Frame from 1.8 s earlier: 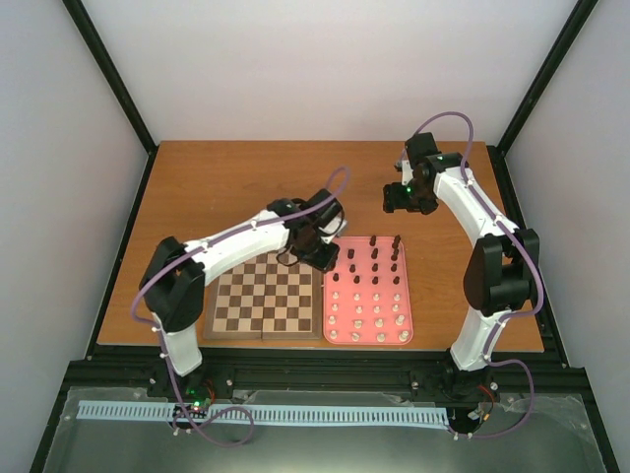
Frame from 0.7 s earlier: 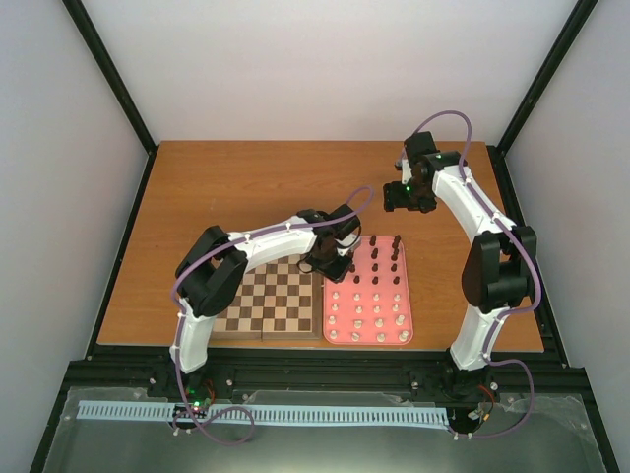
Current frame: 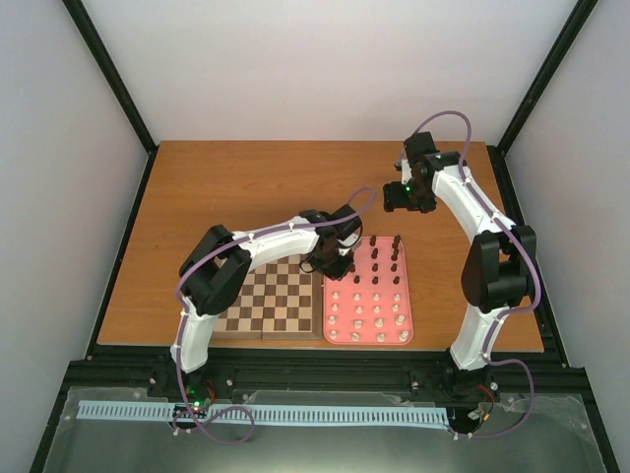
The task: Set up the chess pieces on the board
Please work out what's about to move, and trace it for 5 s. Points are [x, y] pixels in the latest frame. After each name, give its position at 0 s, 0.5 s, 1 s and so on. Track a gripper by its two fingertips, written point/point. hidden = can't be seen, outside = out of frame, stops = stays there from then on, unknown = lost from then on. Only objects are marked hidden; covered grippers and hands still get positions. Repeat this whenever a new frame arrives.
robot's left gripper: [338, 277]/[338, 277] [327, 259]/[327, 259] [254, 252]/[254, 252] [237, 252]/[237, 252] [238, 257]/[238, 257] stops

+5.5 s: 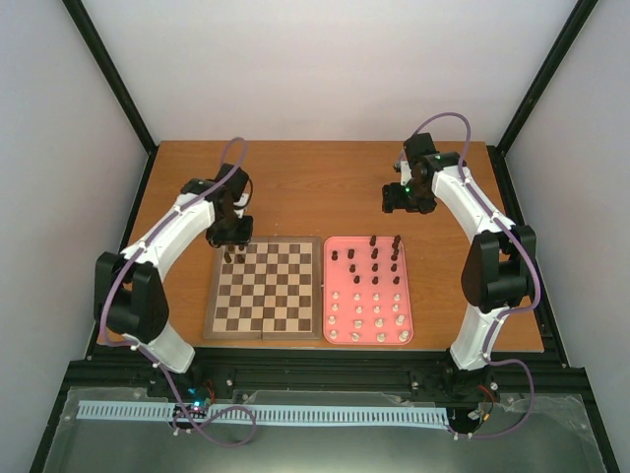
dark chess bishop: [373, 240] [373, 240] [373, 240] [373, 240] [373, 240] [373, 240] [373, 240] [374, 240] [345, 249] [292, 264] [238, 280]
robot's left gripper: [233, 242]/[244, 243] [292, 239]/[305, 244] [340, 232]/[355, 240] [361, 232]/[376, 239] [368, 233]/[380, 238] [371, 236]/[381, 240] [371, 239]/[379, 242] [374, 239]/[375, 240] [370, 221]/[371, 221] [264, 221]/[265, 221] [223, 277]/[225, 277]
robot's right gripper: [384, 209]/[411, 209] [384, 209]/[411, 209] [392, 205]/[421, 206] [410, 201]/[438, 205] [409, 204]/[436, 208] [410, 205]/[437, 209] [409, 205]/[436, 209] [409, 204]/[436, 209] [408, 205]/[436, 210] [405, 206]/[432, 211] [403, 210]/[429, 215]

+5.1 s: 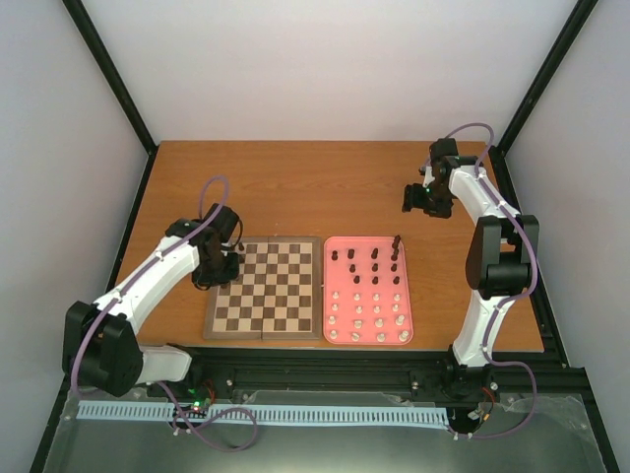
dark chess bishop: [224, 284] hidden hidden hidden hidden [227, 267] [227, 267] [227, 267] hidden [227, 267] [227, 267]
robot's left gripper: [223, 280]/[224, 280] [224, 270]/[225, 270] [226, 266]/[227, 266] [222, 262]/[223, 261] [225, 261]/[226, 261] [225, 262]/[226, 262] [225, 264]/[226, 264] [224, 267]/[228, 266] [219, 274]/[230, 271] [210, 242]/[237, 235] [282, 218]/[309, 220]

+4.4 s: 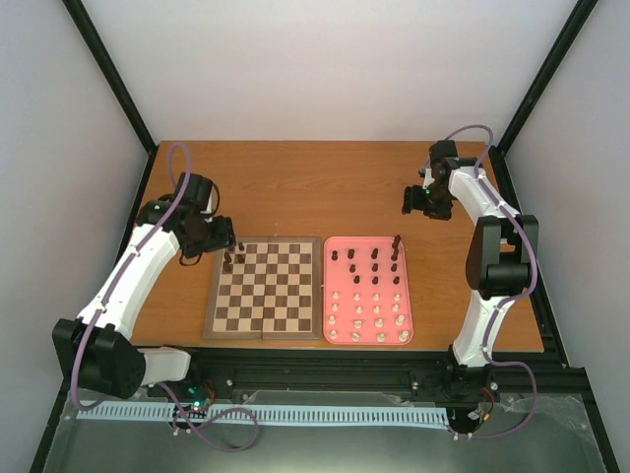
tall dark chess piece: [397, 241] [397, 241] [397, 241] [397, 241] [397, 241] [397, 241] [394, 238] [390, 218] hidden [289, 271] [289, 275]
robot's left gripper: [206, 247]/[233, 239] [272, 221]/[299, 223] [290, 222]/[317, 226] [266, 224]/[299, 228] [254, 221]/[288, 223] [253, 221]/[287, 223] [251, 222]/[285, 224] [229, 220]/[264, 219] [193, 228]/[231, 218] [181, 237]/[219, 227] [174, 243]/[213, 232]
robot's right gripper: [403, 212]/[429, 217] [405, 205]/[431, 210] [398, 221]/[424, 225] [388, 233]/[412, 235] [387, 238]/[407, 240] [391, 240]/[403, 240] [394, 240]/[397, 240] [392, 219]/[396, 219] [325, 230]/[328, 228] [289, 266]/[292, 264] [286, 276]/[289, 274]

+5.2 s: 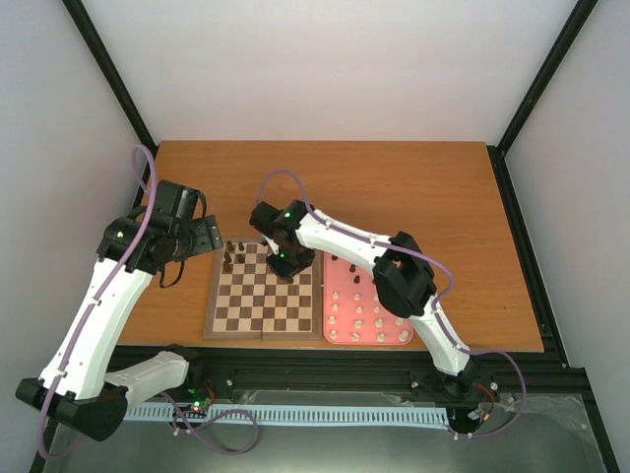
robot's left gripper: [175, 243]/[214, 232] [175, 246]/[214, 235] [196, 243]/[232, 236] [267, 268]/[295, 271] [281, 276]/[304, 279] [285, 276]/[299, 278] [282, 277]/[293, 279] [287, 277]/[290, 277] [268, 267]/[270, 267] [230, 291]/[232, 291] [219, 283]/[222, 282]
robot's right gripper: [287, 277]/[291, 275] [280, 283]/[298, 271] [293, 236]/[317, 225] [368, 221]/[394, 218] [375, 223]/[401, 220] [378, 221]/[404, 219] [378, 221]/[404, 219] [378, 221]/[404, 219] [380, 238]/[405, 236] stops

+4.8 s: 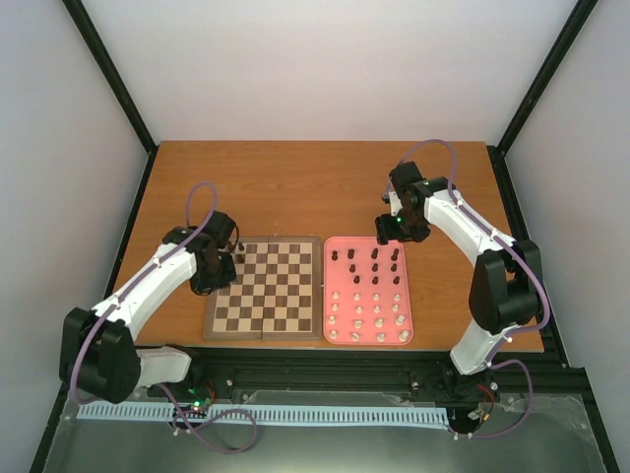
robot's left gripper: [218, 285]/[221, 284] [222, 276]/[224, 276] [223, 274]/[225, 274] [223, 278]/[225, 278] [223, 279]/[226, 278] [220, 279]/[228, 277] [219, 280]/[227, 279] [217, 282]/[228, 279] [214, 261]/[233, 257] [225, 235]/[247, 233] [277, 241]/[297, 243]

